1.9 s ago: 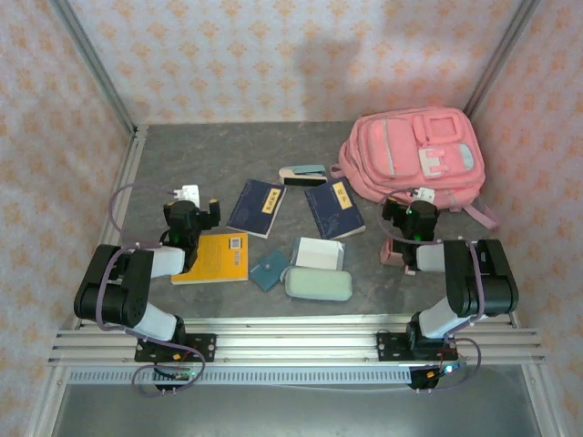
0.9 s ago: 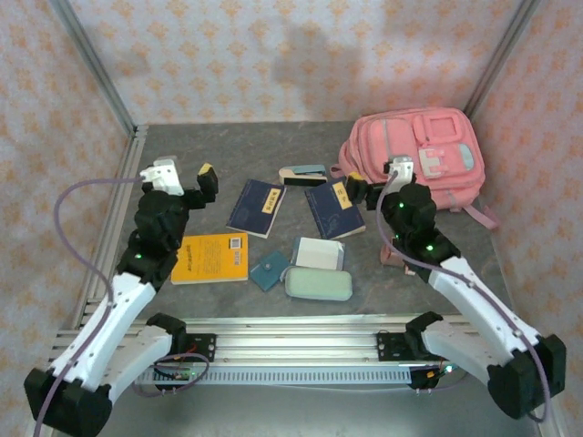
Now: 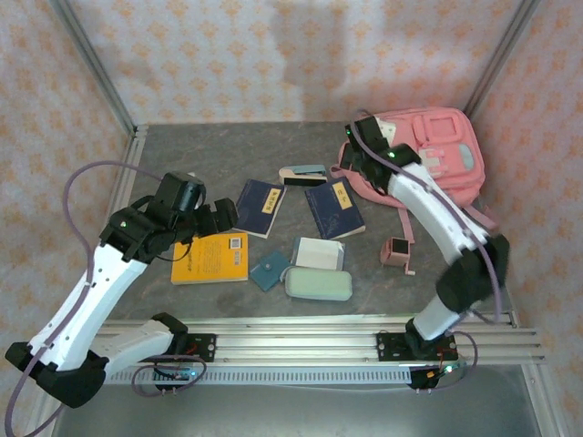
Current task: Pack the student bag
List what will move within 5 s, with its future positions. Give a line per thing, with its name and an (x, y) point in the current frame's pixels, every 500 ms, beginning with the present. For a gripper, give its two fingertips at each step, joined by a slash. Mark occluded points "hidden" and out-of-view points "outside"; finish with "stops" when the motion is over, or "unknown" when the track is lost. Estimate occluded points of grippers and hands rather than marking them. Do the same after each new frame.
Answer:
pink backpack: (413, 158) (413, 158) (414, 158) (415, 159) (410, 162) (406, 166) (404, 168) (402, 168) (388, 165) (362, 174) (335, 187)
robot's left gripper: (193, 223)/(229, 212) (204, 227)/(238, 218) (203, 225)/(237, 217) (201, 223)/(233, 216) (197, 221)/(229, 215) (195, 222)/(227, 215) (196, 226)/(228, 220) (202, 226)/(234, 223) (199, 222)/(231, 219) (194, 226)/(227, 220) (210, 229)/(239, 223)
robot's right gripper: (356, 156)/(391, 164) (362, 156)/(383, 160) (368, 158)/(374, 158) (380, 151)/(380, 151) (386, 140)/(386, 140) (391, 121)/(395, 123) (368, 147)/(390, 153) (369, 159)/(369, 159) (382, 129)/(382, 129) (352, 141)/(352, 141) (310, 157)/(310, 157)

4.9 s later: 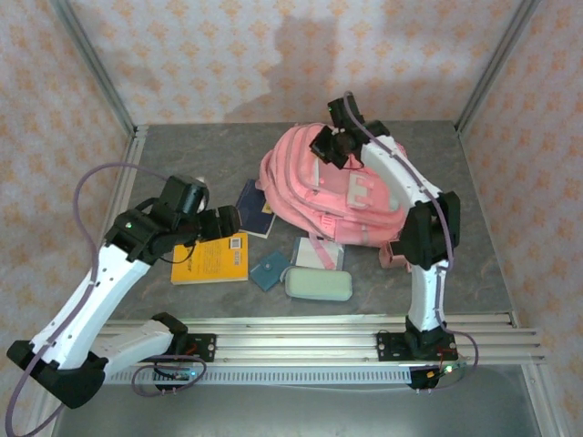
pink backpack: (335, 187) (332, 186) (330, 185) (328, 182) (327, 184) (326, 185) (323, 188) (320, 191) (317, 192) (319, 190) (321, 186)
robot's left gripper: (204, 226)/(234, 220) (256, 240)/(283, 243) (284, 231)/(302, 238) (308, 236)/(320, 248) (307, 238)/(317, 248) (310, 238)/(319, 245) (310, 235)/(310, 235) (294, 233)/(294, 233) (291, 233)/(291, 233) (302, 229)/(302, 229) (311, 225)/(311, 225)
robot's right gripper: (315, 153)/(315, 153) (305, 151)/(305, 151) (316, 148)/(316, 148) (319, 143)/(319, 143) (319, 147)/(319, 147) (316, 145)/(316, 145) (314, 149)/(314, 149) (311, 152)/(311, 152) (293, 151)/(320, 161) (354, 184)/(371, 195) (350, 209)/(357, 236)

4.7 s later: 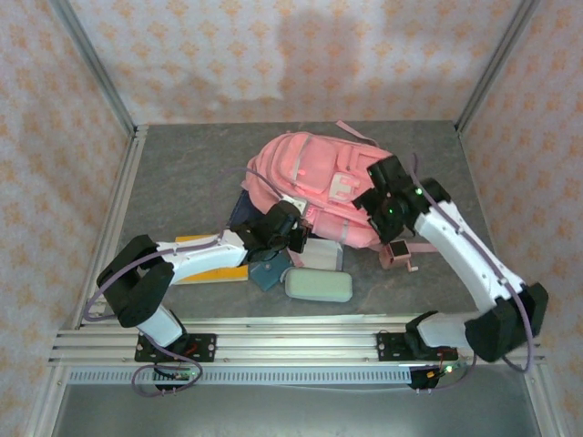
pink backpack: (320, 188) (322, 184) (324, 179) (334, 178) (332, 178) (330, 177) (330, 176) (329, 175) (328, 173) (327, 171) (334, 177)
robot's left gripper: (304, 230)/(304, 230) (311, 225)/(311, 225) (308, 226)/(308, 226) (284, 214)/(284, 214) (294, 214)/(306, 218) (304, 225)/(318, 231) (316, 225)/(319, 226) (308, 221)/(308, 221) (284, 213)/(284, 213) (285, 209)/(285, 209) (310, 215)/(310, 215)
robot's right gripper: (361, 208)/(378, 231) (351, 213)/(354, 233) (362, 216)/(362, 216) (378, 213)/(378, 213) (379, 212)/(379, 212) (377, 211)/(378, 211) (376, 209)/(376, 209) (374, 209)/(374, 209) (373, 204)/(373, 204) (372, 181)/(387, 195) (358, 187)/(367, 205)

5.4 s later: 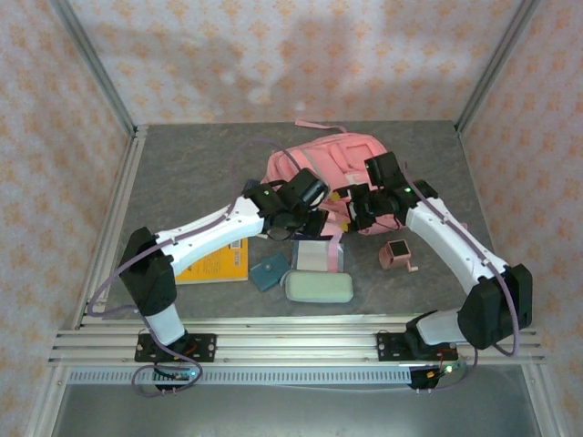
pink backpack: (335, 182) (336, 183) (338, 183) (343, 178) (346, 176) (347, 182) (348, 184) (349, 182) (353, 180) (358, 181) (355, 172)
robot's left gripper: (319, 224)/(319, 224) (317, 223)/(317, 223) (306, 222)/(306, 222) (286, 212)/(286, 212) (299, 218)/(299, 218) (325, 221)/(325, 221) (331, 220)/(331, 220) (324, 218)/(324, 218) (304, 201)/(304, 201) (300, 186)/(300, 186) (299, 181)/(299, 181)
robot's right gripper: (335, 201)/(341, 222) (333, 212)/(333, 212) (342, 211)/(342, 211) (355, 200)/(355, 200) (360, 175)/(376, 189) (376, 196)/(384, 211) (343, 207)/(350, 227) (350, 208)/(350, 208) (363, 191)/(363, 191) (370, 175)/(370, 175) (366, 145)/(366, 145)

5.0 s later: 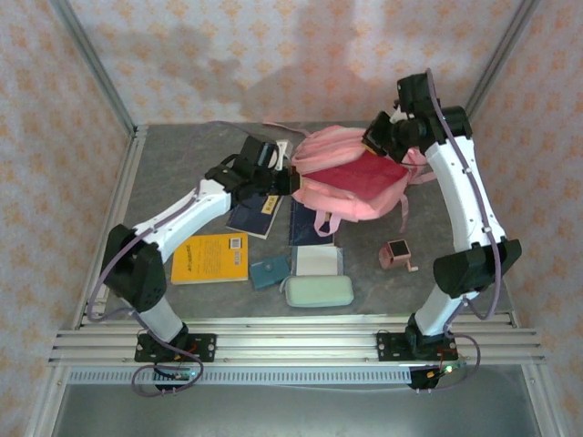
pink backpack: (355, 172) (327, 174) (311, 176) (311, 177) (311, 176) (311, 173) (315, 170) (327, 161) (338, 187) (340, 192) (340, 192)
robot's left gripper: (298, 181)/(298, 181) (275, 179)/(275, 179) (300, 208)/(300, 208) (303, 207)/(303, 207) (301, 208)/(301, 208) (279, 199)/(279, 199) (263, 186)/(263, 186) (274, 156)/(278, 155) (224, 160)/(241, 154) (225, 182)/(242, 174) (221, 217)/(238, 210)
robot's right gripper: (365, 144)/(365, 144) (340, 147)/(344, 149) (355, 160)/(365, 171) (317, 188)/(326, 207) (314, 203)/(314, 203) (318, 196)/(318, 196) (322, 193)/(322, 194) (329, 175)/(329, 175) (285, 171)/(296, 190) (309, 193)/(330, 186) (318, 217)/(339, 194)

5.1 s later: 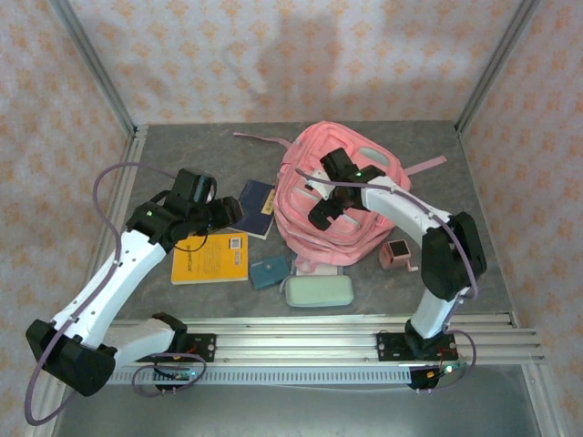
pink backpack: (340, 192) (343, 186) (346, 180) (342, 185) (338, 187) (335, 189) (335, 193) (337, 193) (349, 174) (356, 172) (357, 172)
robot's left gripper: (219, 218)/(236, 211) (216, 222)/(233, 216) (220, 218)/(236, 212) (240, 201)/(257, 197) (266, 198)/(272, 195) (290, 180)/(297, 173) (301, 177)/(308, 170) (300, 177)/(306, 171) (286, 175)/(305, 172) (347, 236)/(367, 258) (370, 241)/(389, 267)
robot's right gripper: (318, 219)/(338, 196) (323, 211)/(328, 206) (325, 185)/(325, 185) (329, 161)/(329, 161) (324, 159)/(324, 159) (317, 160)/(331, 163) (303, 170)/(317, 171) (309, 170)/(309, 170) (337, 120)/(337, 120) (346, 126)/(346, 126) (345, 128)/(345, 128)

